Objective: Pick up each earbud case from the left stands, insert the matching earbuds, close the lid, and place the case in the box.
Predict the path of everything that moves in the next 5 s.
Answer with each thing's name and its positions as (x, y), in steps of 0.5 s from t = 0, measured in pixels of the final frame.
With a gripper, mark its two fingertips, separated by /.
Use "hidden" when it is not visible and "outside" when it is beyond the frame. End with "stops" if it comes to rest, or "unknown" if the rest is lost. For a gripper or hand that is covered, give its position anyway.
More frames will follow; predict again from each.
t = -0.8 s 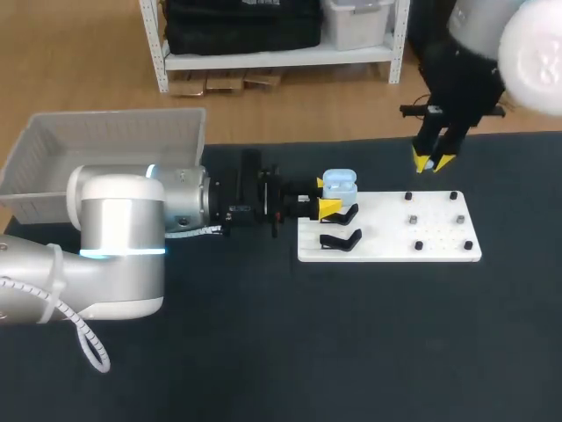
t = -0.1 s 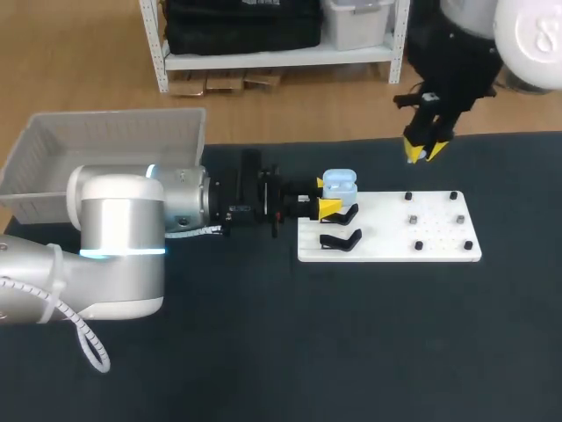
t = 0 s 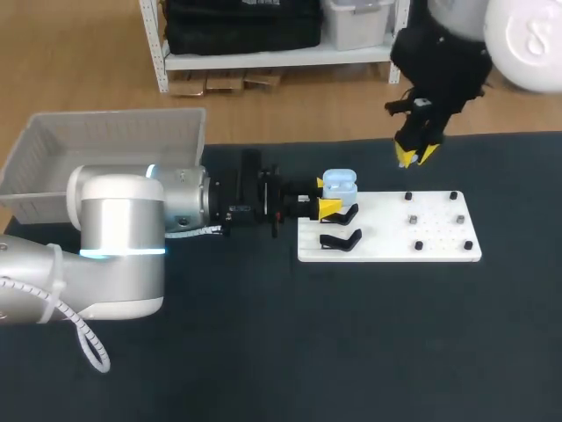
light blue earbud: (410, 161) (369, 164) (342, 171) (341, 171) (337, 176) (335, 176) (335, 179) (336, 182) stops
robot's right gripper: (407, 164)/(416, 162) (370, 166)/(377, 162) (342, 172)/(350, 167) (342, 170)/(349, 165) (336, 176)/(343, 172) (335, 176)/(342, 171) (335, 181)/(342, 176) (334, 183)/(342, 178) stops

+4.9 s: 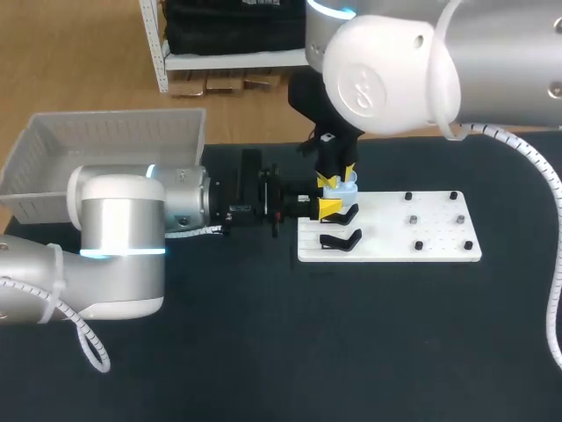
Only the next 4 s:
robot's right gripper: (334, 186)/(341, 181) (333, 188)/(340, 184) (323, 193)/(345, 179) (323, 156)/(367, 142) (345, 154)/(393, 148) (346, 173)/(393, 166) (344, 149)/(391, 143) (348, 168)/(395, 163) (349, 176)/(396, 172)

